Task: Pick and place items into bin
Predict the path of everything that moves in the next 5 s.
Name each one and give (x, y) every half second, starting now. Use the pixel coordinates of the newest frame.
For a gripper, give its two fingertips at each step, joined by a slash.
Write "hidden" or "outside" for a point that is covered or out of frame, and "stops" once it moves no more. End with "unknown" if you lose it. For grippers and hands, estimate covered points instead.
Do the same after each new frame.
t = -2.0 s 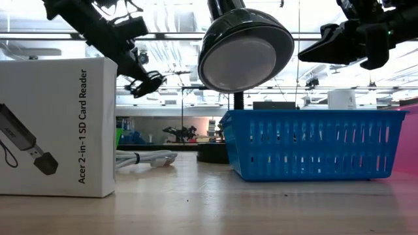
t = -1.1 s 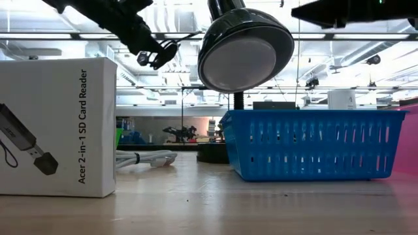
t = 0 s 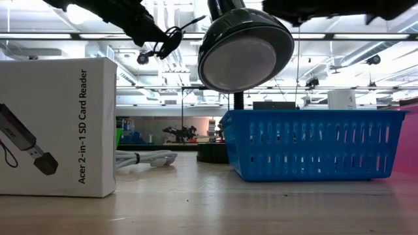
coiled black cable: (170, 42) (171, 37) (184, 25) (193, 20) (196, 14) (195, 6) (195, 6) (195, 8) (197, 13) (198, 14) (200, 16)
robot's left gripper: (165, 35)/(165, 35) (166, 30)/(166, 30) (178, 20)/(179, 20) (187, 13)/(187, 13) (188, 8)/(188, 9) outside outside outside (189, 4)/(190, 4) stops
robot's right gripper: (261, 5)/(261, 9) (229, 2)/(228, 8) (218, 4)/(218, 10) (219, 5)/(218, 10) (219, 1)/(217, 8) outside/(215, 3) outside outside outside/(195, 4) outside/(196, 5) (196, 6)/(196, 7)

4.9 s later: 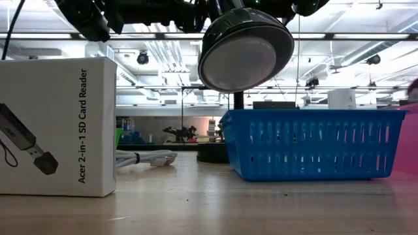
coiled black cable: (199, 15) (202, 19) (221, 22) (248, 26) (274, 31) (291, 50) (315, 59) (351, 66) (381, 71) (402, 78) (408, 88)
robot's left gripper: (189, 7)/(190, 7) (191, 14)/(193, 15) (183, 16)/(191, 20) (173, 14)/(180, 17) (157, 11)/(161, 12) (159, 15)/(163, 17) (158, 12)/(162, 13) (158, 15)/(162, 15) (159, 15)/(162, 16) stops
robot's right gripper: (196, 6)/(196, 7) (203, 12)/(203, 12) (212, 19)/(212, 19) (234, 22)/(234, 22) (266, 25)/(266, 26) (290, 42)/(290, 43) (313, 52)/(313, 53) (346, 56)/(346, 57) (379, 60)/(379, 61) outside outside

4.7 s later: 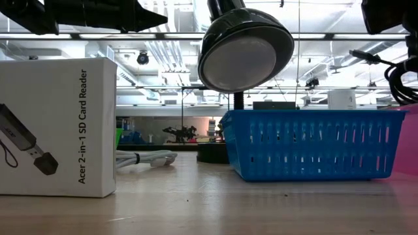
coiled black cable: (409, 82) (408, 92) (407, 103) (406, 109) hidden hidden hidden hidden hidden hidden hidden
robot's left gripper: (159, 15)/(162, 16) (158, 18)/(162, 19) (158, 17)/(162, 18) (158, 17)/(162, 18) (158, 17)/(162, 18) (158, 17)/(162, 18) (158, 18)/(162, 18) (158, 20)/(162, 21) (158, 21)/(162, 22) (158, 21)/(162, 22) (159, 27)/(162, 27)
robot's right gripper: outside outside outside outside outside outside (356, 69)/(352, 70) (336, 45)/(333, 45) outside (317, 21)/(315, 21) (310, 24)/(309, 24)

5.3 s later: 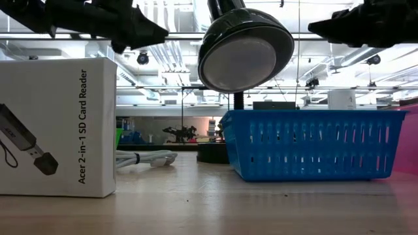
robot's left gripper: (160, 35)/(163, 30) (163, 34)/(166, 25) (163, 40)/(167, 36) (168, 47)/(169, 45) (158, 61)/(155, 57) (149, 61)/(152, 49) (137, 51)/(146, 36) (116, 94)/(130, 88) (99, 120)/(114, 118) (97, 137)/(112, 138) (94, 143)/(109, 144)
robot's right gripper: (308, 28)/(307, 28) (303, 39)/(303, 39) (303, 40)/(303, 40) (303, 41)/(303, 41) (303, 40)/(303, 40) (303, 41)/(303, 40) (304, 45)/(303, 45) stops

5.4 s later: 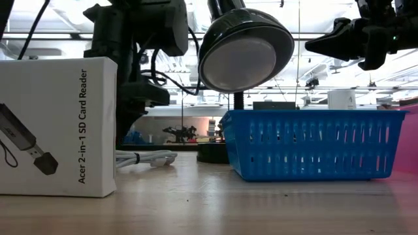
folded black cable: hidden hidden hidden hidden hidden hidden hidden hidden hidden (110, 93) (125, 75)
robot's left gripper: (96, 152)/(111, 154) (90, 159)/(105, 161) (89, 164)/(103, 166) (95, 165)/(98, 166) (97, 158)/(97, 158) (101, 139)/(102, 139) (96, 130)/(96, 129) (96, 129)/(96, 128) (96, 119)/(96, 119) (112, 94)/(112, 94) (123, 78)/(123, 78)

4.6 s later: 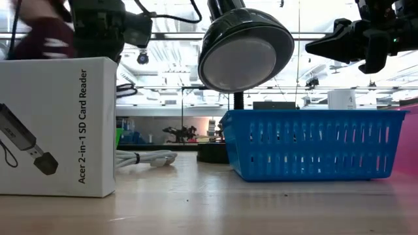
folded black cable: (110, 93) (128, 71) (139, 57) (155, 42) (165, 30) (170, 22) (176, 11) (185, 3) (198, 1) hidden hidden
robot's left gripper: (113, 92)/(113, 91) (132, 72)/(132, 71) (148, 50)/(148, 49) (171, 23)/(171, 23) (174, 11)/(174, 11) (178, 1)/(178, 1) outside outside outside outside outside
robot's right gripper: (304, 49)/(304, 49) (304, 49)/(304, 49) (304, 50)/(304, 49) (304, 50)/(304, 49) (304, 48)/(304, 48) (303, 19)/(301, 19) outside outside outside outside outside

